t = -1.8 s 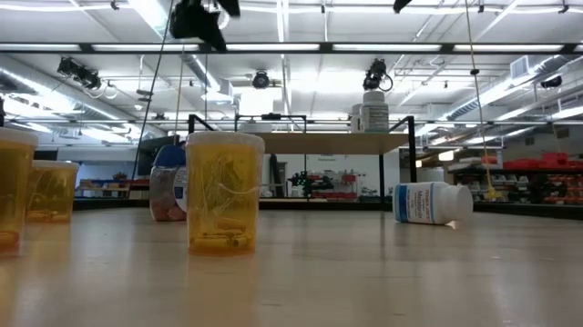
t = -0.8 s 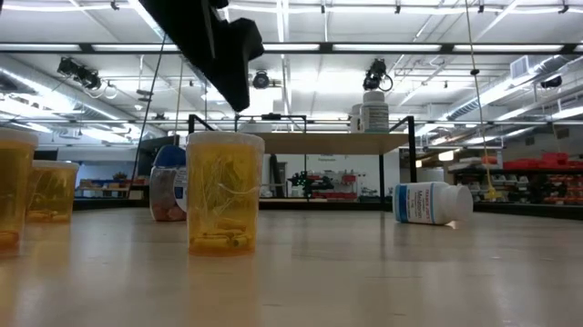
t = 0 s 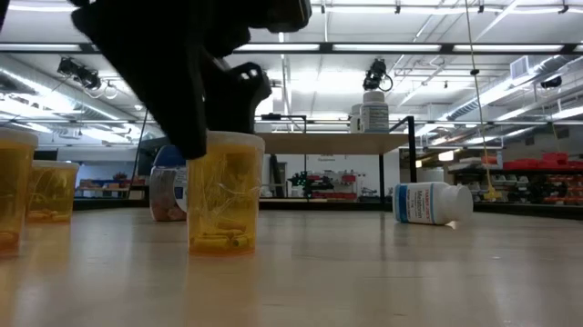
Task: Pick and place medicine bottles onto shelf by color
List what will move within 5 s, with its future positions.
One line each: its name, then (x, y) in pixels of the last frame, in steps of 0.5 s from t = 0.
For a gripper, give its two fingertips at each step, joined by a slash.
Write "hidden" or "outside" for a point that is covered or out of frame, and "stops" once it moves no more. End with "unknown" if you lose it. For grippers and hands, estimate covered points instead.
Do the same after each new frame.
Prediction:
amber pill bottle: (224, 193) (224, 193) (241, 178) (295, 112) (307, 85) (289, 108) (288, 118) (292, 119) stops
robot's left gripper: (242, 173)/(193, 157) (249, 177)/(212, 165) (249, 176)/(229, 169) (299, 107)/(299, 96) (308, 81)/(313, 75) (293, 103)/(297, 99) (292, 113)/(296, 108) (296, 111)/(303, 105) (296, 78)/(304, 73) (300, 88)/(302, 85) (301, 89)/(301, 89)
robot's right gripper: outside outside outside outside outside outside/(406, 11) (371, 7)/(393, 20) stops

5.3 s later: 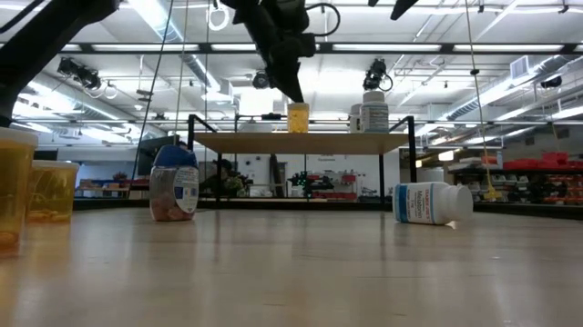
amber pill bottle: (298, 119) (302, 119) (309, 118) (310, 119) (311, 119) (311, 119) (316, 120) (326, 124) stops
robot's left gripper: (301, 106)/(301, 106) (305, 117)/(305, 117) (310, 116)/(310, 116) (313, 100)/(315, 98) (298, 73)/(299, 69) (305, 114)/(305, 114) (313, 121)/(313, 121) (318, 128)/(319, 128) (318, 130)/(318, 129) (359, 104)/(359, 103) (349, 108)/(352, 107)

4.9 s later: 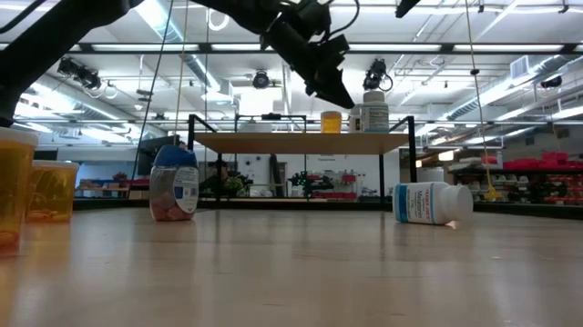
robot's left gripper: (352, 107)/(354, 106) (341, 122)/(344, 122) (336, 126)/(339, 126) (321, 75)/(324, 73) (281, 55)/(286, 47) (235, 41)/(240, 23) (220, 16)/outside (129, 63)/(110, 37) (59, 127)/(41, 113) (55, 157)/(40, 148) (63, 177)/(55, 169)
robot's right gripper: (376, 1)/(398, 18) (376, 1)/(399, 18) (376, 1)/(399, 18) (388, 6)/(410, 20) (437, 53)/(454, 62) (483, 37)/(501, 62) outside outside outside/(524, 7) outside outside

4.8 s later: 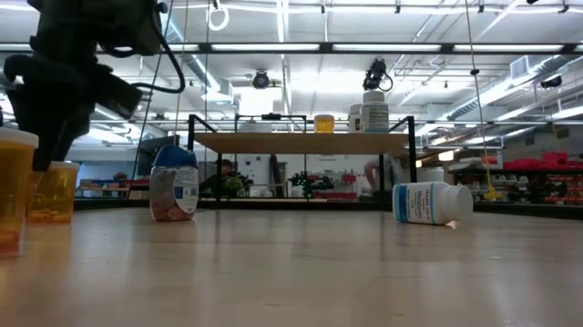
amber pill bottle: (51, 192) (51, 192) (54, 189) (96, 153) (148, 116) (236, 89) (279, 96) (283, 113) (281, 117) (280, 100) (256, 98)
robot's left gripper: (49, 175)/(40, 171) (63, 176)/(55, 169) (53, 175)/(46, 171) (57, 169)/(49, 162) (149, 103)/(145, 86) (232, 83)/(229, 73) (275, 90)/(277, 84) (278, 109)/(281, 105) (274, 110)/(276, 107) (273, 94)/(275, 90) (251, 93)/(250, 88)
robot's right gripper: outside outside outside outside outside outside outside/(488, 13) outside/(475, 17) outside/(465, 21) outside/(462, 22) outside/(447, 25)

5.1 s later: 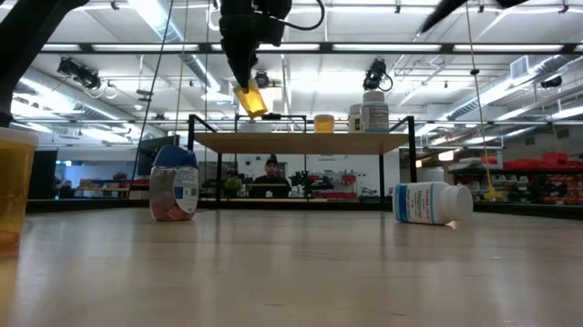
amber pill bottle: (251, 98) (252, 94) (260, 86) (266, 79) (270, 78) (271, 81) (272, 87) (280, 100) (285, 108) stops
robot's left gripper: (246, 93)/(244, 87) (247, 91)/(245, 82) (253, 83)/(252, 68) (259, 78)/(260, 61) (264, 77)/(265, 59) (269, 77)/(271, 59) (271, 82)/(274, 68) (283, 87)/(288, 77) (285, 103)/(289, 93) stops
robot's right gripper: (376, 1)/(418, 35) (295, 40)/(318, 53) (289, 71)/(312, 77) (296, 81)/(318, 82) (291, 84)/(312, 88) (285, 81)/(306, 87) (293, 89)/(315, 95) (302, 64)/(329, 84) (304, 50)/(332, 75) stops

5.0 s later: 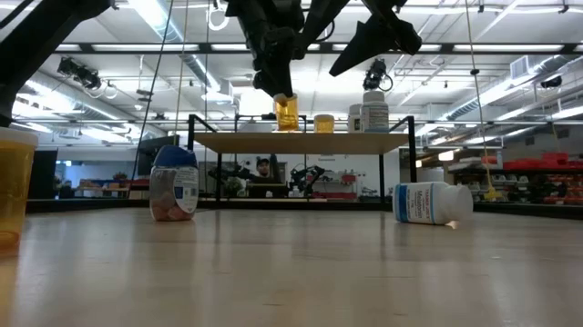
amber pill bottle: (286, 112) (285, 116) (284, 116) (284, 116) (284, 116) (289, 116) (296, 117) (304, 117) (311, 117) stops
robot's left gripper: (285, 107)/(290, 97) (283, 109)/(289, 98) (270, 93)/(276, 82) (252, 106)/(254, 101) (258, 122)/(258, 122) (264, 120)/(264, 120) (276, 117)/(276, 117) (290, 110)/(290, 110) (299, 105)/(299, 105) (296, 107)/(296, 107) (300, 118)/(300, 117)

